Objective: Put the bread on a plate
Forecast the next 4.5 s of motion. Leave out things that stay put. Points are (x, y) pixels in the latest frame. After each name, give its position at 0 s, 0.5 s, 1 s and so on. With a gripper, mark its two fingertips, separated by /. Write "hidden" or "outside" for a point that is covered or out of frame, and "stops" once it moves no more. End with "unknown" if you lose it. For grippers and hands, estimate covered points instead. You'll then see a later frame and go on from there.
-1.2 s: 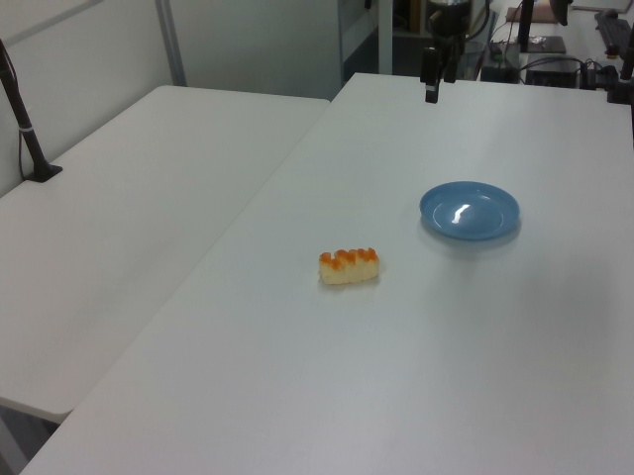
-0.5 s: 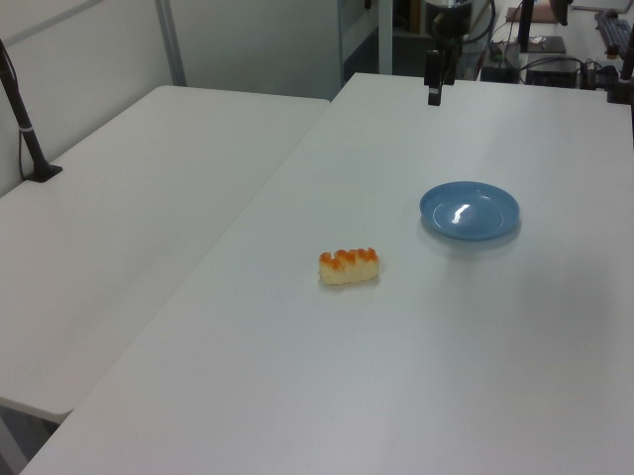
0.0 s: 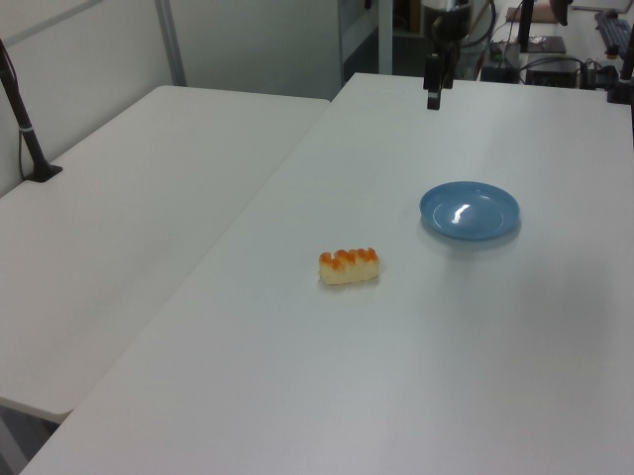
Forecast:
bread roll with orange top: (349, 266) (349, 266) (349, 266) (349, 266) (349, 266) (345, 237) (396, 192) (443, 186) (463, 196) (467, 212)
gripper: (447, 92)/(434, 111) (403, 152)/(396, 176) (380, 207)/(377, 234) (361, 238)/(357, 267) (351, 259)/(346, 285) (342, 242)/(339, 253) (398, 195)/(396, 202) (450, 191)/(447, 199) (469, 191)/(462, 207) (461, 169)/(450, 191)

